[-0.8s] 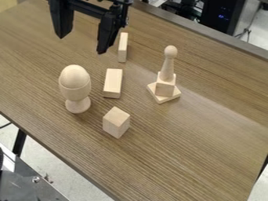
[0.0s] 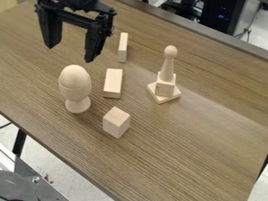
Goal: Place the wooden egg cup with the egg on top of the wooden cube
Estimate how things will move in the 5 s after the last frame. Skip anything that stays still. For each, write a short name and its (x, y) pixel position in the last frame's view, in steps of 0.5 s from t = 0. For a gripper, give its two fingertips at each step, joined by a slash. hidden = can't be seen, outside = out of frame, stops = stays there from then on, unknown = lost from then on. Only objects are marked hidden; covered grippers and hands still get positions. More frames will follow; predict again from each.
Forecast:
wooden egg cup with egg: (75, 88) (75, 88) (75, 88) (75, 88) (75, 88) (75, 88) (76, 90) (100, 87) (113, 87) (108, 90) (107, 95)
black robot gripper: (51, 48)/(88, 62) (53, 61)/(88, 73) (56, 74)/(88, 84) (54, 76)/(86, 86) (53, 79)/(85, 89) (53, 84)/(83, 92) (53, 86)/(84, 93) (78, 79)/(111, 92) (91, 76)/(125, 93) (85, 81)/(120, 95) (84, 87)/(119, 99)

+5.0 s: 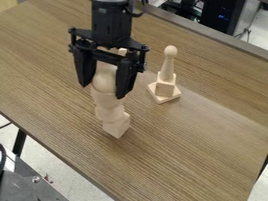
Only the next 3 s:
wooden egg cup with egg: (107, 95) (109, 97) (112, 97) (114, 96) stops
black robot gripper: (84, 87)/(119, 99) (86, 89)/(121, 100) (89, 88)/(123, 100) (92, 88)/(126, 100) (92, 89)/(126, 101) (91, 91)/(126, 103) (90, 92)/(126, 104)

